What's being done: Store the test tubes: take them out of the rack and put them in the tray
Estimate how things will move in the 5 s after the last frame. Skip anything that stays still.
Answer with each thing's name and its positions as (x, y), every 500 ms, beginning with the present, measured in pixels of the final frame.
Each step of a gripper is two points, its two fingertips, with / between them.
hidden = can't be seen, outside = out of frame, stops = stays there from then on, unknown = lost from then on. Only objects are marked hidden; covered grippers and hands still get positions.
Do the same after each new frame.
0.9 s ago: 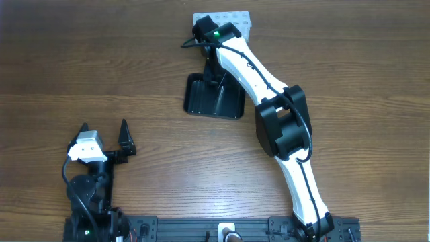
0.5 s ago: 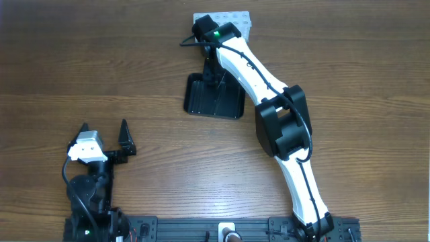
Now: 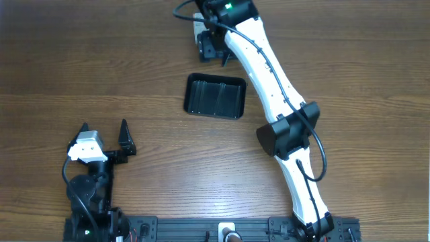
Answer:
right gripper: (208, 61)/(224, 66) (241, 44)/(265, 55) (300, 85)/(341, 89) (300, 88)/(342, 92) (300, 91)/(342, 95) (303, 97)/(344, 103) (309, 108)/(350, 116) (315, 119)/(355, 129) (300, 120)/(341, 124) stops

